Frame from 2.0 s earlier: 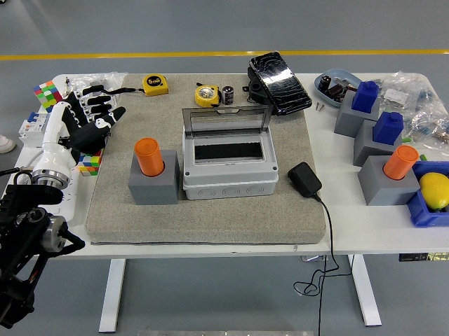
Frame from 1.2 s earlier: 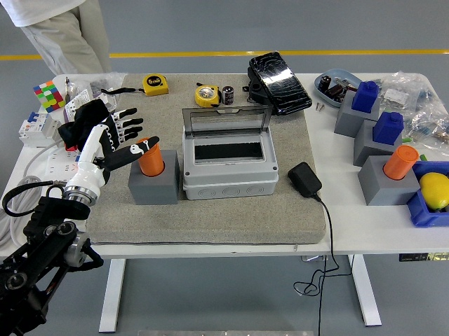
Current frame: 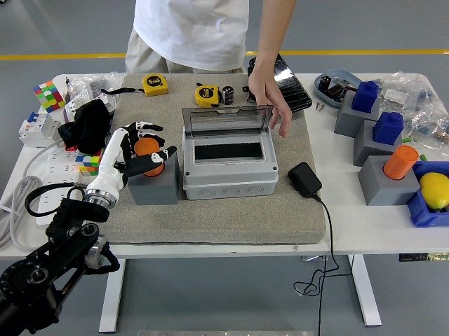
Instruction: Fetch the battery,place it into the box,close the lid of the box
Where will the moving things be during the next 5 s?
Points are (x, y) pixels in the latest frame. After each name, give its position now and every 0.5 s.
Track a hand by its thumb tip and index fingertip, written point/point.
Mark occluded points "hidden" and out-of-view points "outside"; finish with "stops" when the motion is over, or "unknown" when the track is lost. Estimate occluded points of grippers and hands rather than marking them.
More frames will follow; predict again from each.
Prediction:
orange cylindrical battery: (149, 158) (149, 158) (151, 155) (152, 144) (199, 138) (221, 146) (232, 146) hidden (220, 153) stops
white and black robot hand: (176, 148)/(162, 129) (168, 140)/(168, 137) (168, 131)/(165, 137) (176, 121)/(173, 131) (226, 130)/(222, 137) (245, 144)/(242, 142) (256, 149)/(256, 134) (258, 161)/(263, 134) (264, 161)/(268, 130) (229, 165)/(223, 134) (226, 164)/(212, 139)
human hand on the right: (262, 108)/(283, 135) (261, 125)/(277, 150) (260, 124)/(274, 148) (258, 124)/(274, 149) (257, 123)/(272, 145) stops

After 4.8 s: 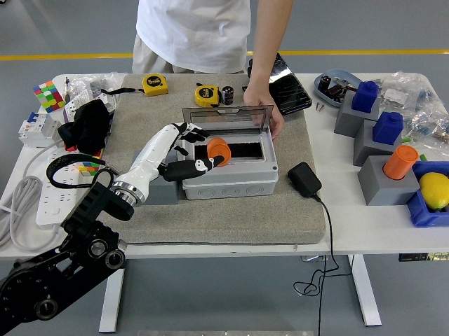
orange cylindrical battery: (219, 153) (220, 153) (230, 153) (239, 153) (234, 152) (229, 152) (229, 153) (230, 149) (237, 149) stops
white and black robot hand: (223, 159)/(209, 134) (231, 173)/(217, 147) (249, 169)/(235, 142) (266, 167)/(253, 139) (271, 166)/(258, 137) (274, 166)/(261, 136) (271, 164)/(259, 136) (268, 151)/(256, 122) (272, 144)/(261, 115) (275, 147)/(265, 117) (266, 167)/(257, 138)

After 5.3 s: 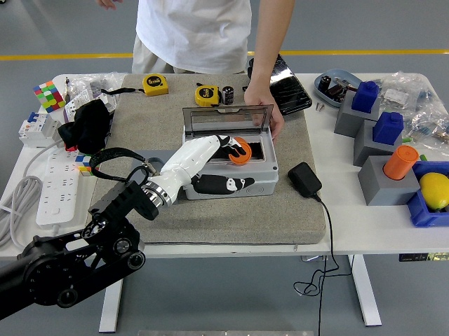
orange cylindrical battery: (239, 152) (239, 152) (239, 152) (236, 150) (230, 149) (243, 157) stops
tinted transparent box lid: (228, 120) (228, 120) (227, 117) (227, 120) (227, 119) (227, 118) (227, 118) (228, 121) (228, 129) (227, 141) (226, 147)
white and black robot hand: (254, 181)/(246, 153) (257, 183)/(250, 150) (257, 174)/(250, 144) (257, 162)/(248, 130) (256, 148)/(246, 116) (260, 128)/(248, 93) (253, 118)/(240, 81) (246, 132)/(233, 95) (248, 156)/(236, 119) (247, 162)/(234, 128) (219, 126)/(204, 100)

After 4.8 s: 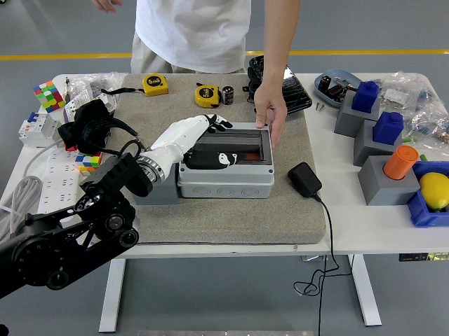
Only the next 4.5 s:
white and black robot hand: (246, 155)/(232, 126) (179, 81)/(163, 60) (107, 82)/(92, 72) (92, 78)/(77, 69) (96, 70)/(82, 61) (101, 73)/(87, 63) (104, 81)/(90, 71) stops
human hand on the right: (260, 126)/(274, 147) (262, 110)/(284, 123) outside outside outside outside outside outside outside outside

